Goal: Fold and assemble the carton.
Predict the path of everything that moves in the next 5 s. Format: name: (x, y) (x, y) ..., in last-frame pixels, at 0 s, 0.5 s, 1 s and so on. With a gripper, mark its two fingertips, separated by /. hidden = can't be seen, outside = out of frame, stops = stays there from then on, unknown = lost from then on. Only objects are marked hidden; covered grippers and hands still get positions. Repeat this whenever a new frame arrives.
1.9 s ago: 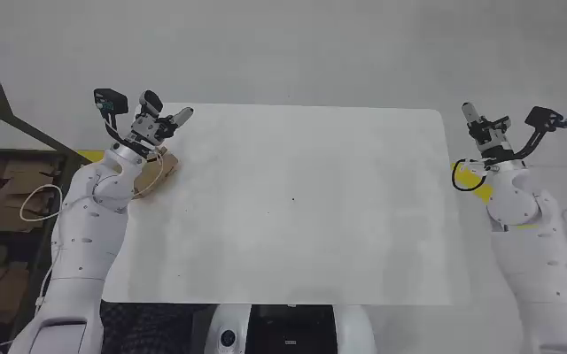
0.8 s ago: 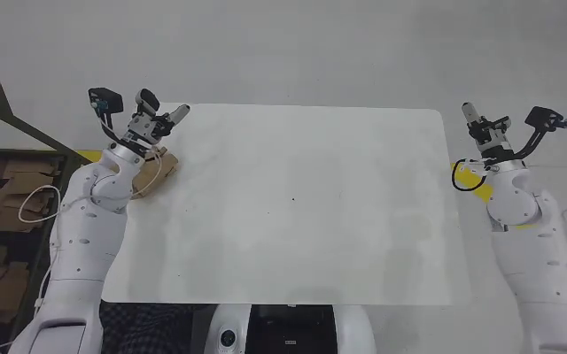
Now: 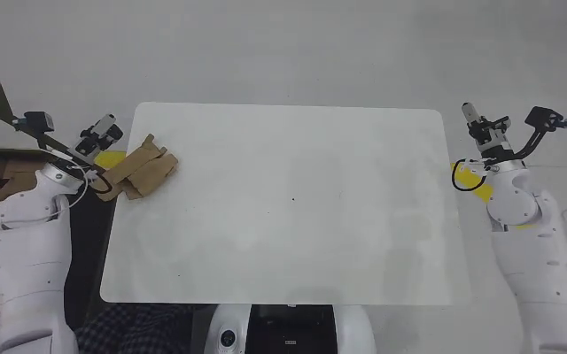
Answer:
brown cardboard carton: (137, 170) (137, 170) (137, 170) (137, 170) (137, 170) (138, 168) (138, 164) (132, 152) (141, 134) (180, 125) (232, 137)
robot's left gripper: (114, 125)/(112, 116) (113, 126)/(110, 117) (84, 141)/(84, 132) (64, 165)/(66, 148) (71, 181)/(81, 159) (92, 176)/(102, 158) (103, 161)/(103, 161) (84, 139)/(84, 139) (90, 117)/(90, 117) (133, 96)/(133, 96) (197, 103)/(197, 103)

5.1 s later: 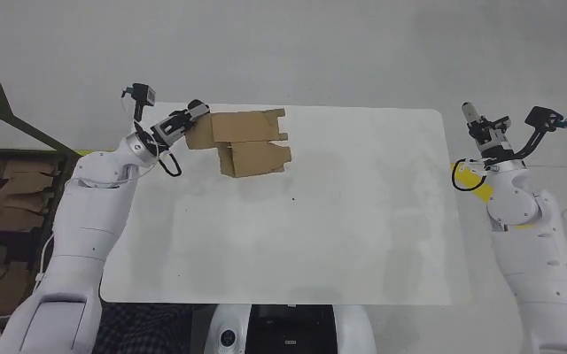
brown cardboard carton: (243, 141) (288, 163) (305, 178) (307, 181) (307, 181) (307, 181) (307, 181) (307, 181) (307, 182) (310, 180) (326, 164)
robot's left gripper: (209, 106)/(209, 106) (263, 123)/(263, 123) (285, 137)/(285, 137) (285, 138)/(285, 138) (285, 138)/(285, 138) (285, 138)/(285, 138) (285, 138)/(285, 138) (285, 138)/(285, 138) (285, 138)/(285, 138) (285, 139)/(286, 138) (277, 144)/(281, 135)
robot's right gripper: (464, 104)/(493, 116) (464, 104)/(493, 116) (464, 104)/(493, 116) (464, 104)/(493, 116) (460, 106)/(489, 117) (398, 142)/(412, 146) (365, 187)/(364, 183) (341, 200)/(340, 192) (329, 199)/(329, 197) (331, 198)/(331, 198) (349, 183)/(349, 183)

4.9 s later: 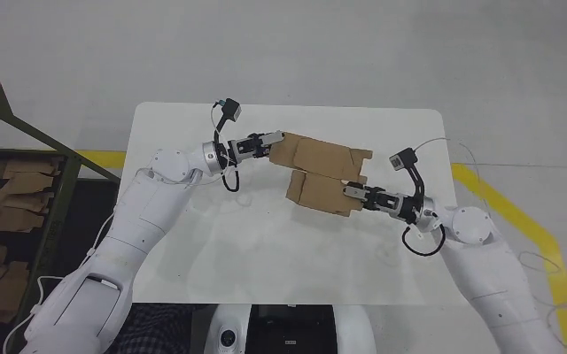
brown cardboard carton: (322, 172) (346, 135) (322, 137) (319, 137) (321, 137) (319, 133) (301, 138) (298, 177) (305, 201) (311, 209) (316, 209)
robot's left gripper: (278, 143)/(282, 135) (277, 144)/(281, 135) (277, 144)/(281, 135) (285, 153)/(293, 145) (292, 152)/(298, 143) (298, 145)/(298, 144) (281, 147)/(281, 147) (276, 180)/(276, 180) (285, 200)/(285, 200) (292, 208)/(292, 208) (295, 208)/(295, 208)
robot's right gripper: (343, 190)/(343, 190) (359, 155)/(359, 156) (332, 159)/(332, 159) (327, 158)/(327, 158) (330, 159)/(330, 159) (331, 159)/(331, 160) (378, 144)/(368, 156) (369, 167)/(364, 165) (363, 174)/(359, 172) (340, 181)/(337, 182) (325, 189)/(324, 188)

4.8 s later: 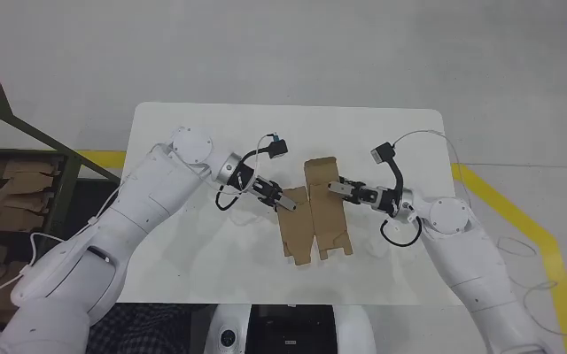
brown cardboard carton: (315, 213) (318, 202) (327, 181) (335, 160) (328, 158) (325, 158) (313, 169) (307, 178) (307, 182) (313, 176) (320, 166)
robot's left gripper: (295, 208)/(295, 208) (293, 204)/(295, 204) (277, 173)/(278, 169) (283, 163)/(283, 154) (294, 165)/(297, 154) (300, 157)/(300, 156) (289, 165)/(289, 165) (283, 175)/(283, 175) (284, 178)/(284, 178) (284, 175)/(284, 172) (272, 167)/(260, 150)
robot's right gripper: (332, 186)/(330, 186) (322, 190)/(322, 190) (345, 161)/(344, 161) (351, 149)/(351, 150) (346, 149)/(346, 149) (344, 150)/(344, 150) (362, 144)/(348, 162) (356, 166)/(346, 175) (339, 178)/(337, 180) (340, 178)/(340, 178) (351, 169)/(351, 169)

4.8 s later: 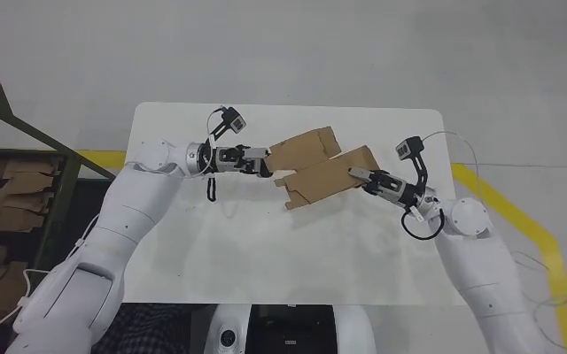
brown cardboard carton: (321, 166) (319, 166) (317, 166) (315, 166) (314, 166) (312, 166) (311, 166) (313, 165) (315, 165) (300, 172) (297, 188)
robot's left gripper: (274, 166)/(266, 153) (273, 167)/(261, 148) (270, 163)/(254, 143) (271, 158)/(254, 138) (275, 155)/(263, 135) (278, 153)/(270, 136) (280, 149)/(279, 141) (282, 152)/(283, 148) (284, 151)/(284, 151) (282, 156)/(282, 156) (285, 176)/(285, 176)
robot's right gripper: (348, 169)/(348, 170) (344, 175)/(344, 176) (342, 174)/(342, 174) (340, 175)/(340, 175) (339, 176)/(339, 176) (338, 175)/(338, 176) (337, 175)/(337, 175) (338, 174)/(338, 174) (339, 172)/(339, 172) (377, 154)/(371, 165) (366, 186)/(353, 181)

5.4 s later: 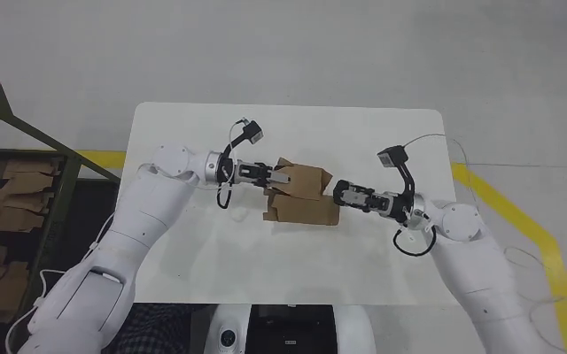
brown cardboard carton: (300, 194) (302, 195) (305, 198) (309, 201) (313, 200) (316, 200) (318, 199) (317, 200) (317, 199) stops
robot's left gripper: (290, 180)/(290, 180) (293, 180)/(293, 180) (293, 182)/(293, 182) (294, 183)/(294, 183) (294, 186)/(294, 186) (294, 186)/(294, 185) (294, 185)/(294, 183) (301, 187)/(301, 186) (308, 188)/(310, 189) (301, 181)/(302, 181) (293, 175)/(295, 174)
robot's right gripper: (345, 196)/(333, 190) (330, 196)/(323, 191) (328, 193)/(321, 191) (320, 193)/(315, 194) (316, 192)/(314, 193) (316, 192)/(316, 192) (316, 190)/(316, 190) (314, 190)/(314, 190) (313, 193)/(313, 193) (320, 188)/(320, 188) (318, 194)/(318, 194)

